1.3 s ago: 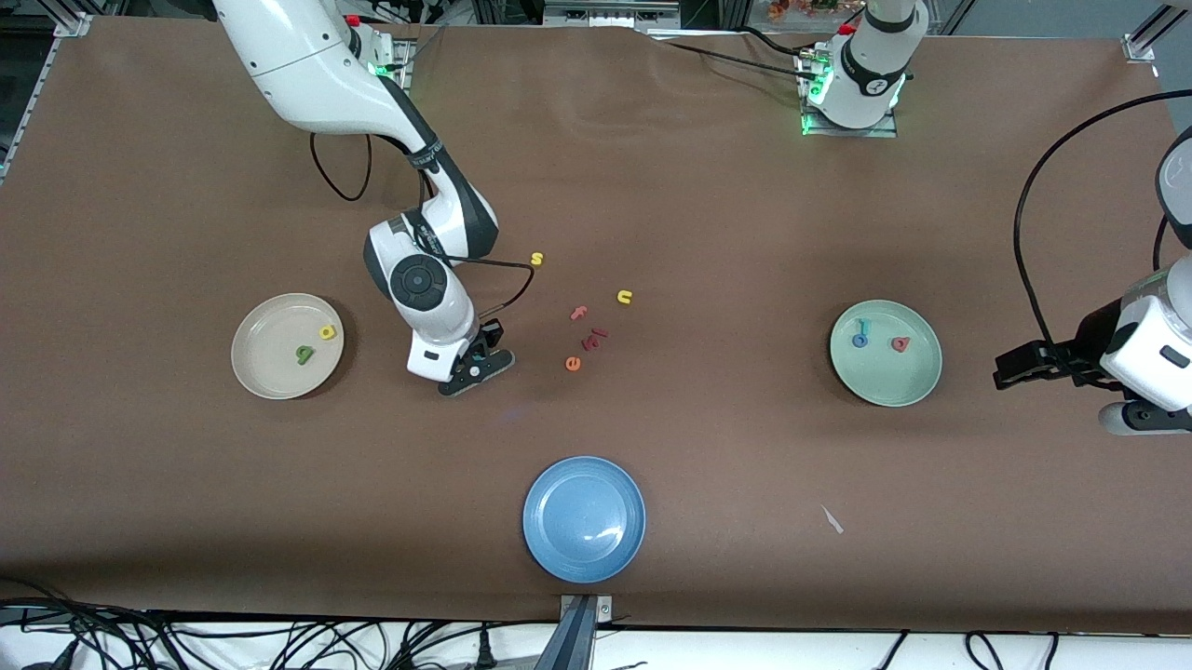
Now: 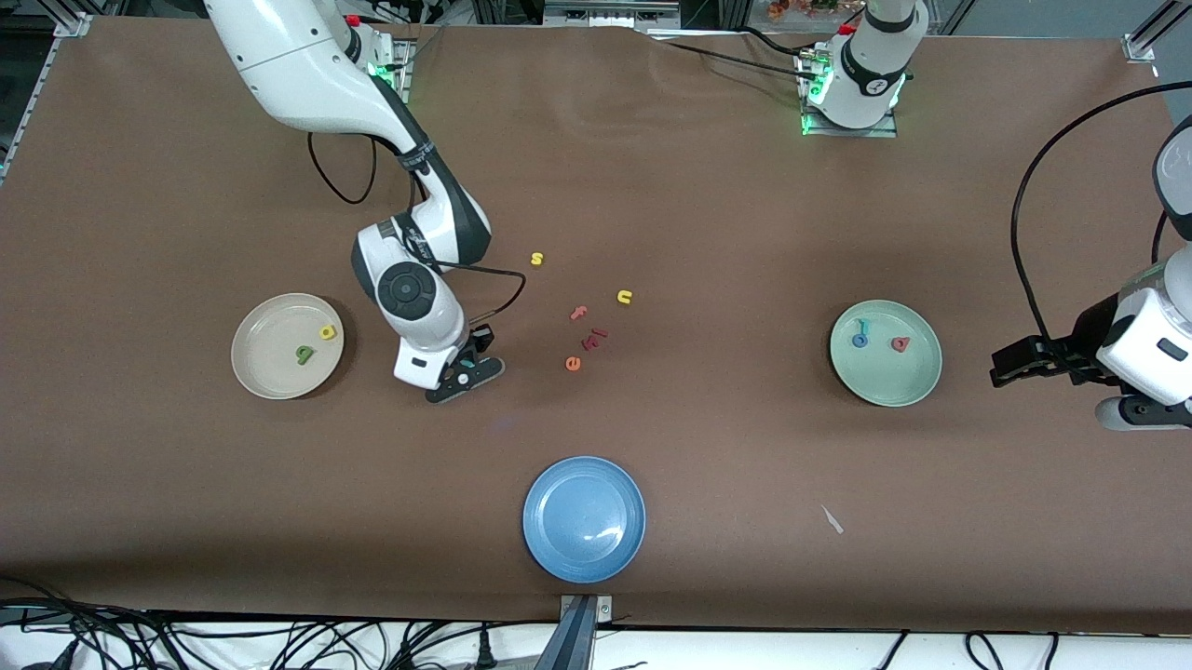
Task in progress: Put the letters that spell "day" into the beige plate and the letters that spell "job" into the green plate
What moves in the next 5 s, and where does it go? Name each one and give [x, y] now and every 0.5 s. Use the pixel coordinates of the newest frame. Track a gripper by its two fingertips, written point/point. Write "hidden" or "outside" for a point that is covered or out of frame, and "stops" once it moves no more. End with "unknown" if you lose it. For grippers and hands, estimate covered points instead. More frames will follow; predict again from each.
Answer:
robot's right gripper: [457, 365]/[469, 359] [372, 365]/[385, 359] [306, 344]/[319, 339] [289, 343]/[325, 329] [296, 334]/[349, 321] [322, 310]/[378, 304] [274, 266]/[338, 258] [159, 210]/[231, 210] [118, 216]/[189, 217] [119, 226]/[189, 226] [122, 228]/[192, 228]

